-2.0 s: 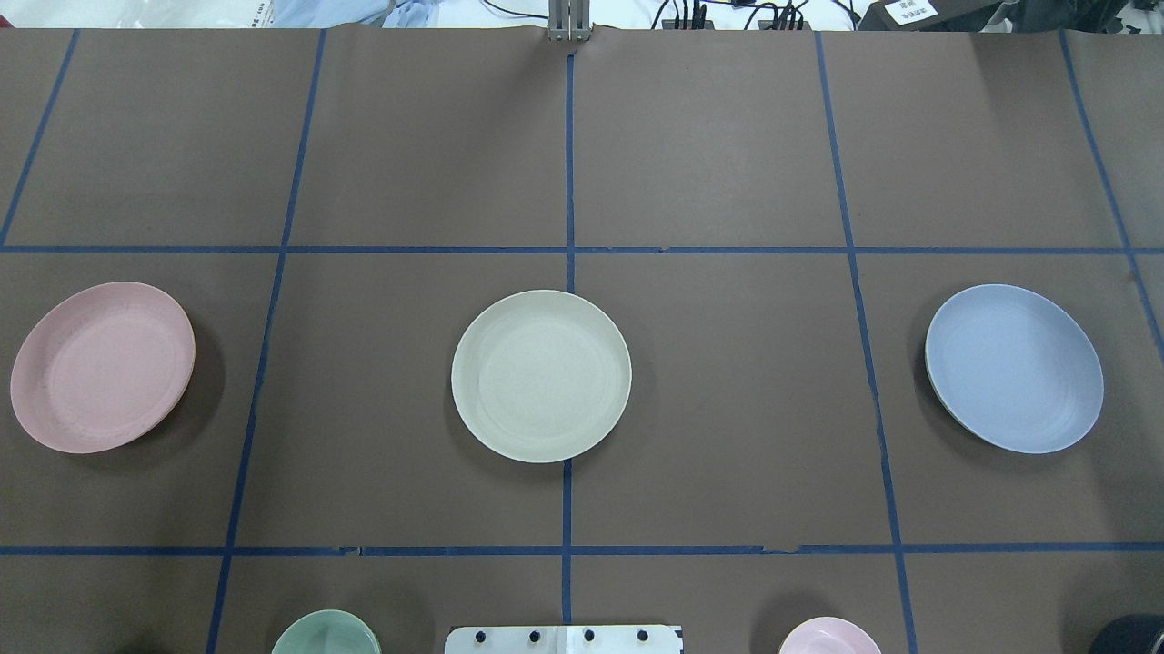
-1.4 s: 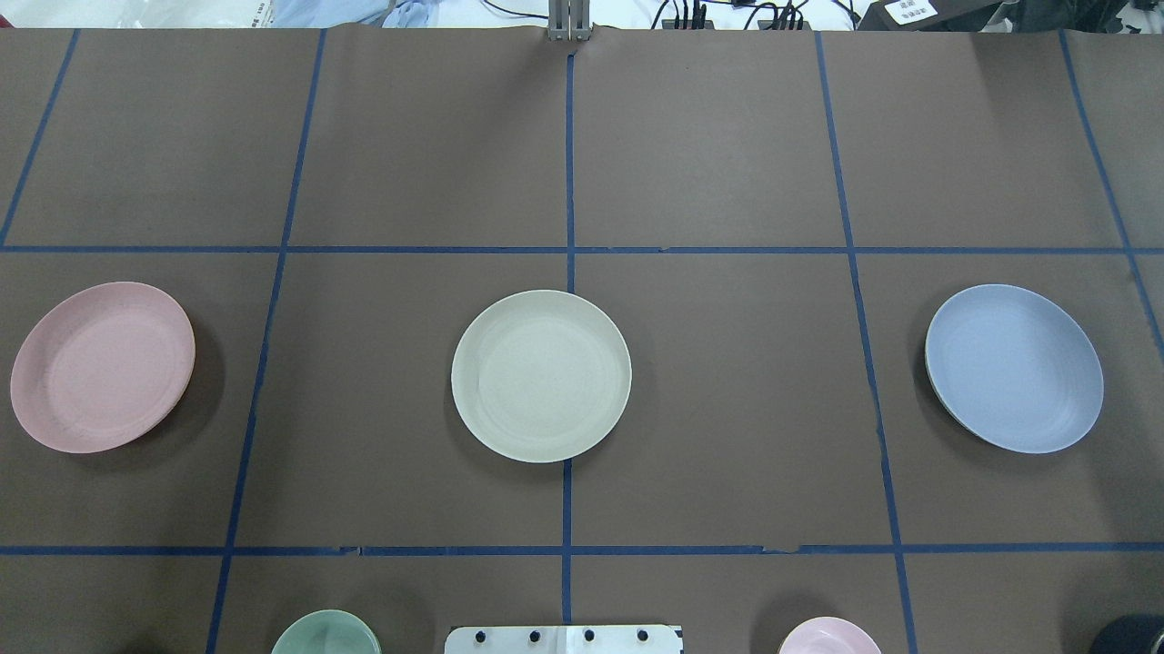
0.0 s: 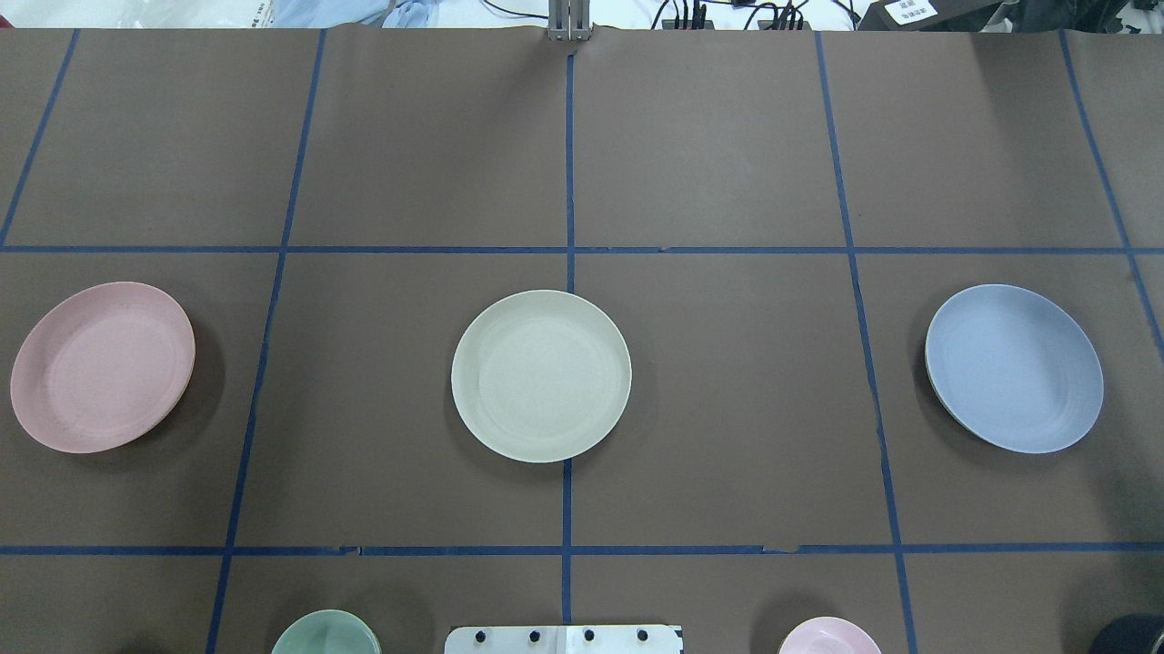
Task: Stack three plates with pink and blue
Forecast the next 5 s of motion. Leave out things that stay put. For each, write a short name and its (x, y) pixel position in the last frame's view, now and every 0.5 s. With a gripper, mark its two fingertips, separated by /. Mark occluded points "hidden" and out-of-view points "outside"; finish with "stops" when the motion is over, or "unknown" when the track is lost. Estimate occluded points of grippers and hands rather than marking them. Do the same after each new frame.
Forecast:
pink plate: (102, 367) (102, 367) (102, 367) (102, 367) (102, 367) (106, 370) (128, 376) (196, 350) (390, 325) (510, 362) (541, 376)
robot's left gripper: outside outside outside outside/(43, 354) (3, 352)/(47, 360) (28, 357)/(40, 359) (58, 358)/(61, 359) (110, 315)/(112, 316) (283, 296)/(286, 296) (426, 354)/(428, 354) (452, 371)/(455, 371)

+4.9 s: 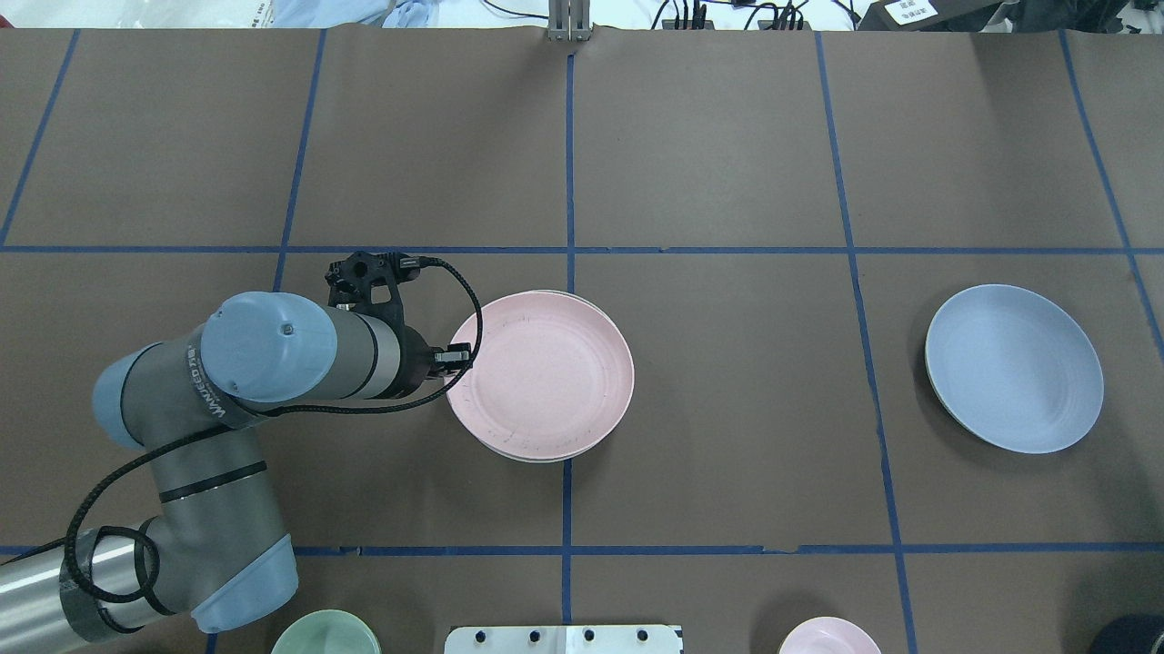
blue plate: (1013, 369) (1013, 369) (1013, 369) (1013, 369) (1013, 369) (1011, 378) (942, 321) (807, 293) (647, 307) (569, 333) (545, 361)
robot's left gripper: (449, 368)/(452, 368) (424, 354)/(465, 353) (188, 268)/(259, 296) outside/(46, 273) outside/(26, 279) outside/(26, 280) outside/(26, 281) outside outside outside outside
robot's right gripper: outside outside outside (1117, 356)/outside (1075, 370)/(1124, 368) (1074, 372)/(1087, 371) (1037, 327)/(1040, 327) (894, 234)/(896, 234) (733, 275)/(736, 275) (648, 349)/(651, 349) (629, 355)/(632, 355)

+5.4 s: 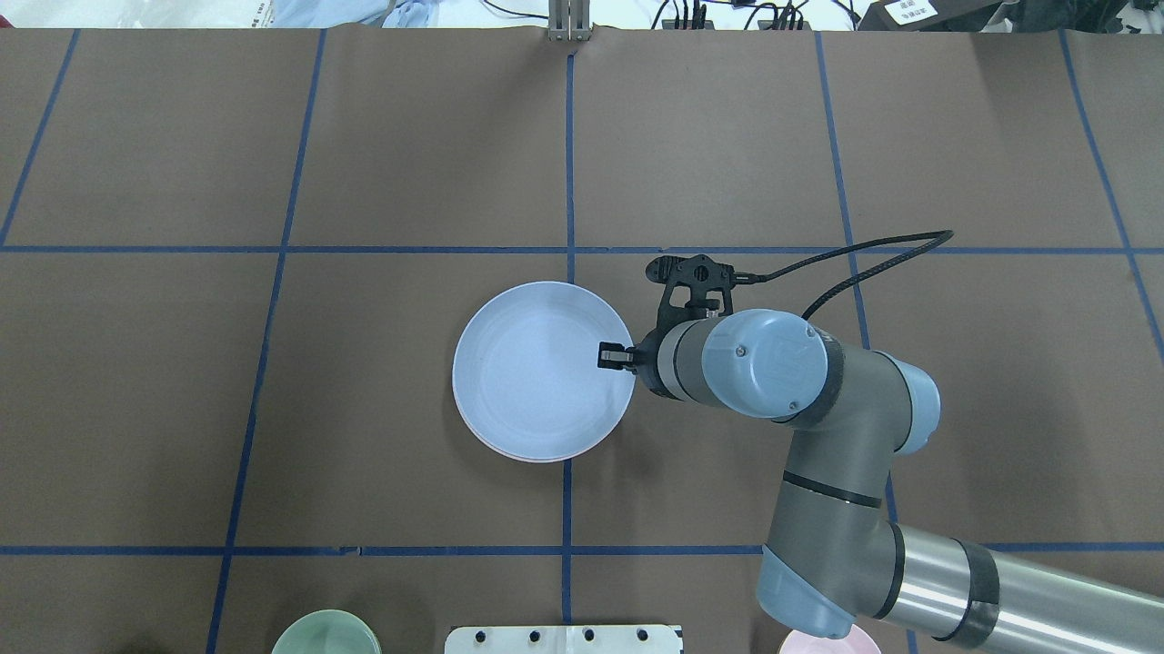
robot's right gripper: (610, 360)/(642, 363) (653, 279)/(726, 286) (890, 169)/(964, 152) (1136, 173)/outside outside outside stops

